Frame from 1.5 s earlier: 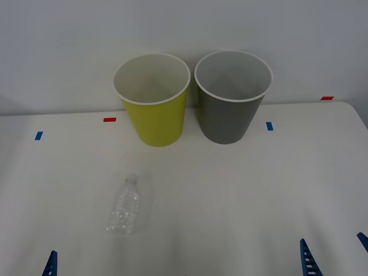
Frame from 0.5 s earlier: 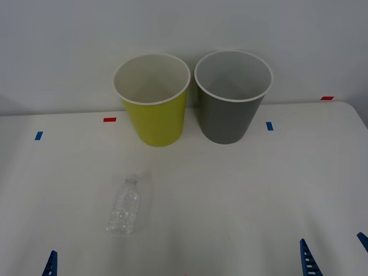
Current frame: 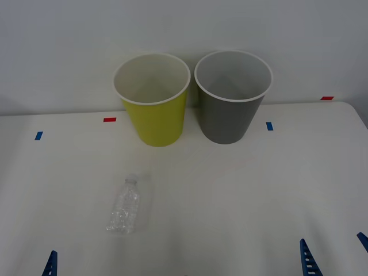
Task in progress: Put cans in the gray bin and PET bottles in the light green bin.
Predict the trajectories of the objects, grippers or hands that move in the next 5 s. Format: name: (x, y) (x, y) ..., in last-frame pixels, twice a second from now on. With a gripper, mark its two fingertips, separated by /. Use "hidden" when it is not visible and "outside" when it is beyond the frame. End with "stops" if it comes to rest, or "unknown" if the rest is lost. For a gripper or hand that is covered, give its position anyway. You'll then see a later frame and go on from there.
robot's left gripper: (51, 254)/outside (51, 254)/outside (55, 260)/(3, 261) (68, 254)/(20, 248) (73, 240)/(29, 232) (79, 236)/(39, 224) (79, 225)/(40, 215) (93, 219)/(58, 211) (96, 216)/(61, 209) (97, 212)/(61, 206) (106, 206)/(72, 201)

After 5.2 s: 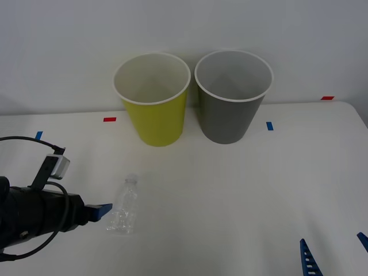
robot's left gripper: (110, 207)/(75, 201) (117, 206)/(83, 198) (131, 201)/(95, 197) (142, 204)/(106, 198) (147, 202)/(111, 197) (142, 204)/(107, 197) (145, 203)/(110, 198) (148, 205)/(113, 202) (148, 208)/(114, 205) (149, 206)/(116, 202) (139, 203)/(128, 202)

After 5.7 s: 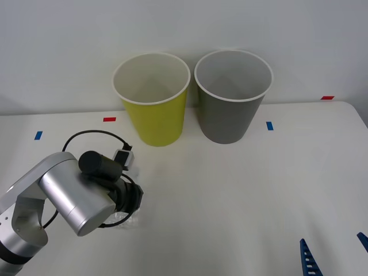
clear plastic bottle: (128, 200) (116, 187) (98, 158) (78, 118) (59, 79) (49, 42) (80, 24) (119, 21) (134, 23) (148, 25) (153, 50)
robot's left gripper: (132, 196)/(128, 195) (126, 182)/(123, 181) (111, 155)/(108, 154) (80, 120)/(75, 119) (51, 79)/(46, 78) (64, 39)/(59, 38) (89, 16)/(84, 15) (131, 15)/(126, 14) (147, 17)/(143, 16) (160, 18)/(156, 18) (166, 21)/(156, 20)

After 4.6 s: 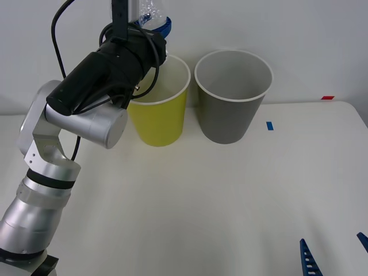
clear plastic bottle: (151, 25) (153, 56) (156, 86) (158, 115) stops
robot's left gripper: (161, 20)/(158, 19) (169, 22)/(152, 19) (177, 25)/(136, 17) (176, 24)/(135, 15) (145, 28)/(100, 19) (98, 66)/(48, 56) (76, 114)/(26, 106) (68, 140)/(18, 134) (68, 193)/(21, 186) (58, 235)/(9, 230) (36, 264)/outside

